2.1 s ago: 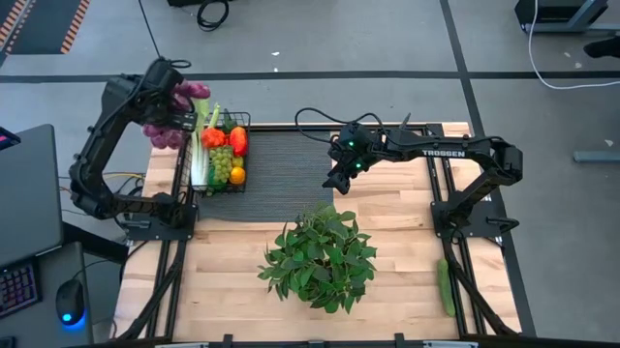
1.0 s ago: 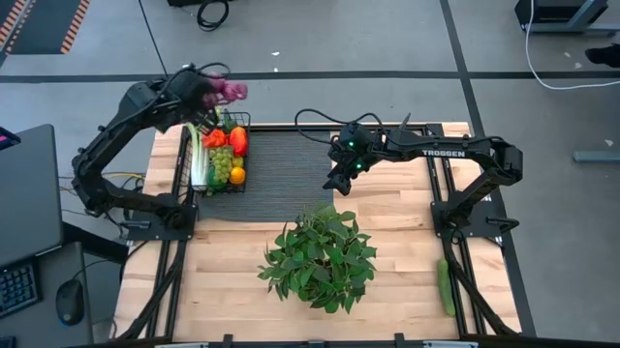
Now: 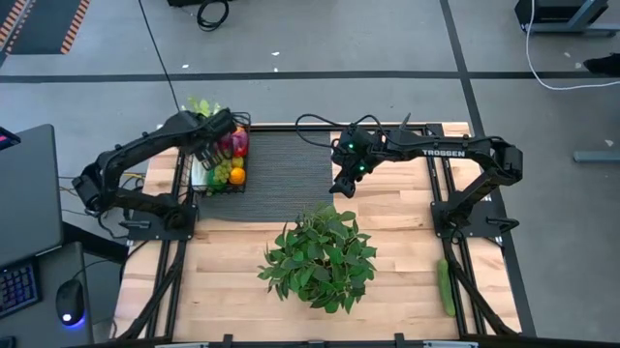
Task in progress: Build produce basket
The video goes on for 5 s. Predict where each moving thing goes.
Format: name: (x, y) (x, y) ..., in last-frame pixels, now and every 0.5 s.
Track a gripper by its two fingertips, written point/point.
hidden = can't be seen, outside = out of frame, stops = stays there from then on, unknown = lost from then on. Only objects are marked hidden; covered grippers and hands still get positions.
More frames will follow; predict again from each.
robot's left gripper: (193, 135)/(201, 147) (195, 129)/(206, 140) (195, 131)/(207, 142) (208, 114)/(223, 121) (239, 106)/(253, 112) (255, 120)/(266, 129) (254, 141)/(265, 150) (252, 157)/(262, 166) (256, 160)/(265, 169) stops
robot's right gripper: (330, 192)/(334, 183) (330, 187)/(335, 178) (330, 186)/(335, 177) (333, 186)/(340, 179) (372, 204)/(386, 196) (373, 229)/(390, 219) (394, 258)/(418, 245) (425, 273)/(450, 264) (437, 275)/(462, 266) (433, 273)/(456, 263) (423, 275)/(445, 268)

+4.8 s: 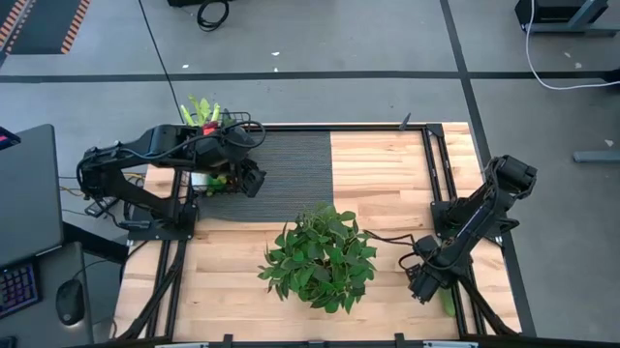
green cucumber: (446, 287) (444, 289) (443, 293) (436, 298) (421, 288) (387, 243) (368, 182) (349, 140) (346, 136) (343, 133) (333, 126)
robot's left gripper: (257, 165)/(266, 173) (256, 166)/(265, 175) (257, 173)/(264, 182) (258, 174)/(265, 183) (258, 173)/(265, 182) (258, 136)/(267, 144) (283, 127)/(291, 135) (309, 127)/(313, 134) (315, 135)/(323, 148) (332, 140)/(341, 152) (329, 144)/(334, 148)
robot's right gripper: (428, 275)/(450, 266) (429, 279)/(450, 271) (420, 287)/(441, 280) (414, 286)/(428, 282) (410, 282)/(417, 280) (379, 233)/(385, 232) (368, 160)/(373, 161) (352, 121)/(355, 122) (349, 112)/(351, 113) (344, 117)/(345, 117) (344, 117)/(345, 117)

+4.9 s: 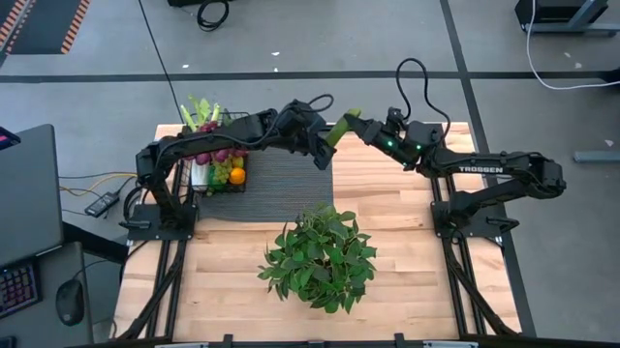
green cucumber: (340, 130) (307, 111) (272, 103) (233, 108) (229, 119) (229, 127) stops
robot's left gripper: (329, 143)/(335, 149) (317, 137)/(322, 141) (252, 117)/(260, 121) (213, 121)/(219, 126) (199, 136)/(208, 146) (202, 117)/(213, 128) (251, 110)/(262, 119) (291, 157)/(294, 171) (320, 184)/(320, 199) (331, 206)/(328, 220) (342, 218)/(335, 233)
robot's right gripper: (345, 115)/(346, 116) (340, 124)/(344, 126) (338, 129)/(342, 131) (337, 131)/(342, 132) (337, 133)/(341, 134) (336, 135)/(341, 136) (343, 175)/(352, 174) (375, 211)/(388, 204) (395, 230)/(410, 225) (400, 240)/(414, 237) (398, 246)/(410, 242)

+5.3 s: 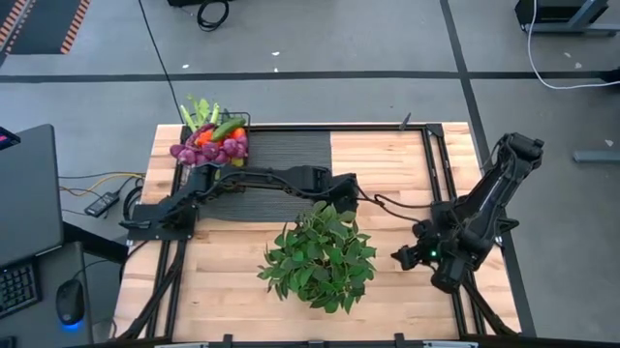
robot's left gripper: (346, 219)/(338, 235) (339, 217)/(332, 235) (338, 208)/(335, 227) (330, 210)/(328, 228) (331, 211)/(329, 228) (329, 208)/(330, 224) (329, 205)/(330, 214) (327, 203)/(327, 210) (328, 199)/(330, 206) (323, 195)/(326, 205) (326, 190)/(331, 211)
robot's right gripper: (393, 255)/(404, 251) (388, 275)/(399, 272) stops

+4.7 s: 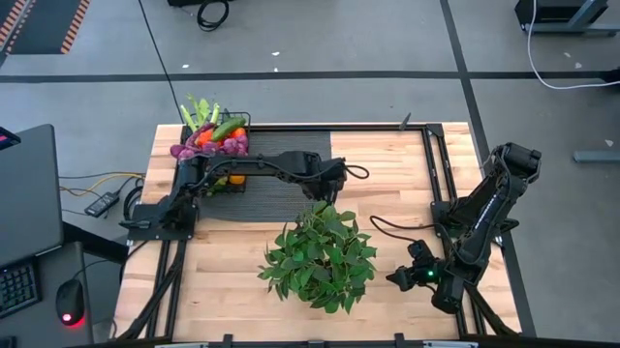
large orange: hidden hidden (318, 217) hidden hidden (292, 206) (273, 175) (253, 143) (233, 116) (214, 113) (208, 131)
robot's left gripper: (323, 192)/(327, 208) (328, 190)/(334, 210) (332, 197)/(334, 219) (330, 208)/(330, 230) (323, 209)/(323, 231) (300, 205)/(299, 223) (287, 188)/(286, 206) (267, 140)/(272, 159) (235, 103)/(246, 118) (213, 103)/(227, 116) (206, 128)/(219, 141)
robot's right gripper: (387, 278)/(398, 274) (387, 276)/(397, 272) (387, 276)/(398, 272) (387, 276)/(398, 272) (387, 276)/(398, 272) (387, 277)/(397, 272) (387, 278)/(397, 274) (386, 278)/(396, 274) (381, 274)/(391, 271) (374, 259)/(386, 259) (373, 252)/(385, 251)

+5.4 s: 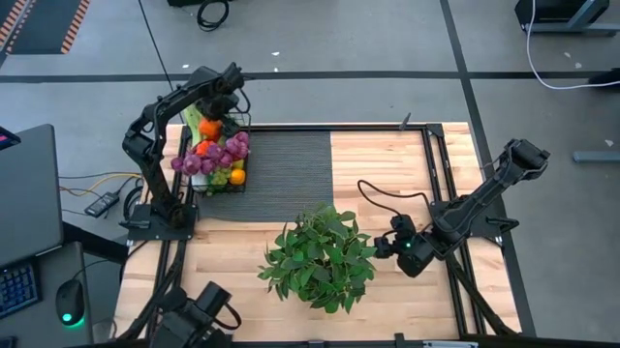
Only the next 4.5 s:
robot's left gripper: (210, 120)/(222, 133) (218, 116)/(229, 135) (209, 92)/(224, 112) (202, 73)/(227, 88) (244, 103)/(261, 114) (244, 123)/(244, 123) (242, 162)/(242, 162) (243, 186)/(243, 186) (240, 196)/(240, 196) (242, 194)/(242, 194)
robot's right gripper: (372, 249)/(385, 249) (372, 246)/(385, 246) (373, 248)/(387, 246) (372, 238)/(383, 236) (376, 211)/(384, 211) (383, 192)/(385, 191) (385, 193)/(385, 193) (389, 190)/(390, 190) (391, 180)/(391, 180) (401, 175)/(401, 175)

